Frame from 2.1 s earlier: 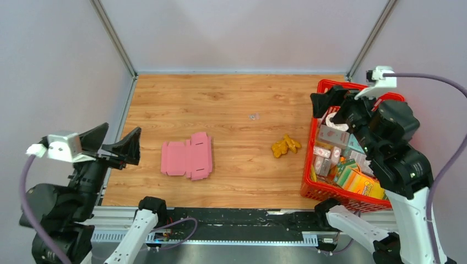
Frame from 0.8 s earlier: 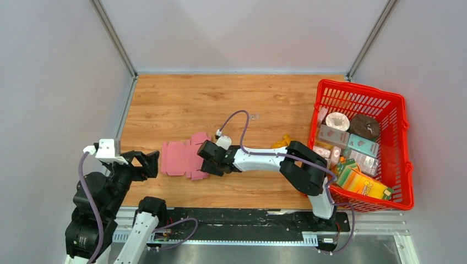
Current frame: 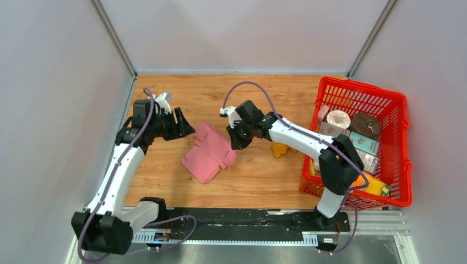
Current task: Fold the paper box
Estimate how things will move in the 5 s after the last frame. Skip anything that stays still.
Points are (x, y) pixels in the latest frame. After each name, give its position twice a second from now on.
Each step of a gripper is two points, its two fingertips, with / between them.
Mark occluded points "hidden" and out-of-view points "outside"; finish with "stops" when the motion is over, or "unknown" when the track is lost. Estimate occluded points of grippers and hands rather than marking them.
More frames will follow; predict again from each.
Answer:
pink paper box: (209, 153) (211, 154) (210, 150) (205, 163) (204, 165) (203, 165) (217, 168) (217, 170) (217, 168) stops
robot's left gripper: (184, 133)/(195, 130) (189, 139)/(198, 138) (188, 144)/(200, 143) (187, 139)/(198, 140) (181, 138)/(194, 143) (198, 141)/(198, 141) (202, 144)/(202, 144) (203, 144)/(204, 146) (191, 145)/(194, 146) (201, 151)/(203, 152) (206, 150)/(207, 151)
robot's right gripper: (232, 148)/(232, 148) (236, 149)/(236, 149) (233, 149)/(233, 149) (232, 159)/(232, 159) (234, 162)/(234, 162) (234, 163)/(234, 160) (221, 150)/(223, 142) (219, 151)/(219, 151) (223, 148)/(223, 148) stops

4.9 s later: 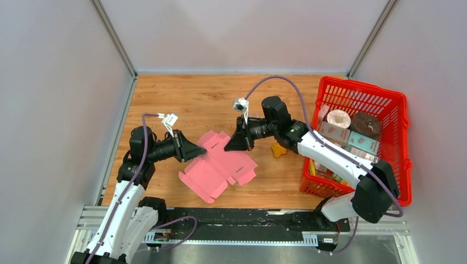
robot's left gripper: (205, 150)/(206, 150) (208, 155)/(209, 156) (206, 156)/(209, 158) (200, 152)/(204, 154) (200, 153)/(202, 154) (204, 157)/(206, 159) (206, 157)/(206, 157) (192, 139)/(198, 143) (212, 127)/(215, 128) (222, 129)/(226, 133) (224, 135)/(228, 139)

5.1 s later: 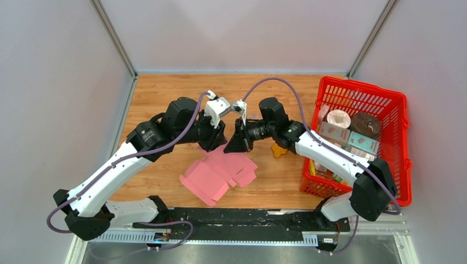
pink paper box: (218, 168) (219, 169) (220, 172) (220, 176) (220, 175) (223, 173) (220, 168) (221, 164) (221, 163) (218, 161) (213, 158)
robot's left gripper: (223, 137)/(227, 141) (229, 142)/(232, 145) (230, 143)/(234, 147) (189, 136)/(199, 144) (204, 148)/(209, 151) (208, 152)/(208, 152) (205, 154)/(205, 154) (204, 150)/(204, 150) (203, 149)/(203, 149) (204, 150)/(204, 150) (190, 155)/(197, 157)
robot's right gripper: (224, 151)/(224, 151) (224, 151)/(224, 151) (225, 153)/(225, 153) (224, 156)/(224, 156) (223, 158)/(223, 158) (222, 154)/(225, 148) (235, 136)/(251, 133) (235, 131)/(246, 142) (228, 133)/(233, 140) (227, 138)/(228, 139) (232, 136)/(232, 136)

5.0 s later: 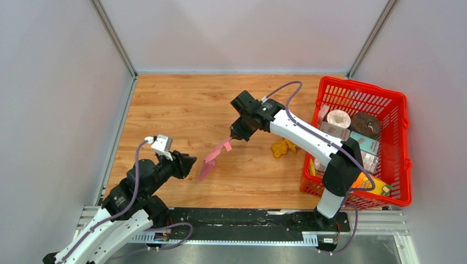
pink paper box: (213, 158) (246, 165) (251, 166) (245, 158) (243, 150) (233, 145) (233, 147) (234, 147) (233, 147) stops
robot's left gripper: (190, 154)/(196, 157) (185, 152)/(192, 154) (190, 158)/(197, 159) (198, 164)/(205, 165) (205, 164)/(211, 166) (205, 158)/(211, 160) (207, 159)/(215, 161) (211, 166)/(220, 170) (216, 159)/(225, 164) (217, 154)/(227, 157) (216, 151)/(222, 152)
robot's right gripper: (232, 136)/(232, 136) (250, 134)/(251, 134) (235, 143)/(235, 143) (228, 144)/(228, 144) (228, 137)/(228, 137) (218, 134)/(218, 134) (221, 137)/(221, 137) stops

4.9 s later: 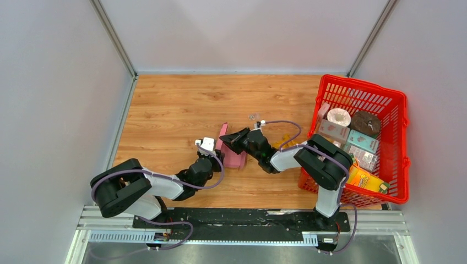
robot's left gripper: (216, 151)/(223, 152) (212, 151)/(216, 151) (211, 148)/(215, 148) (213, 148)/(217, 149) (215, 148)/(219, 149) (215, 148)/(220, 149) (210, 151)/(219, 153) (203, 153)/(210, 153) (197, 155)/(208, 155) (204, 152)/(216, 154) (195, 148)/(207, 147)
robot's right gripper: (220, 138)/(220, 138) (221, 141)/(221, 141) (226, 143)/(237, 149) (234, 121)/(245, 123) (227, 130)/(235, 135) (227, 127)/(229, 128) (233, 131)/(233, 131) (235, 129)/(235, 129) (236, 131)/(236, 131) (235, 127)/(242, 135) (230, 122)/(244, 114)

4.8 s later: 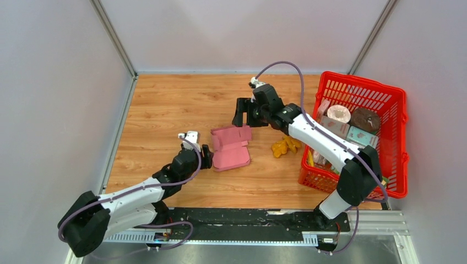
pink paper box: (231, 147) (231, 145) (230, 144) (230, 145) (222, 147) (219, 150) (225, 157) (223, 154) stops
robot's left gripper: (200, 151)/(212, 152) (197, 146)/(208, 145) (203, 149)/(212, 148) (201, 144)/(211, 143) (200, 145)/(209, 144) (199, 143)/(209, 143) (191, 148)/(198, 148) (196, 143)/(207, 144) (198, 143)/(198, 144) stops
robot's right gripper: (234, 123)/(250, 122) (225, 124)/(233, 113) (228, 128)/(233, 118) (238, 136)/(244, 128) (234, 131)/(234, 131) (235, 135)/(235, 135) (240, 143)/(240, 143) (238, 138)/(238, 138) (236, 137)/(236, 137) (227, 139)/(234, 132) (221, 137)/(223, 134)

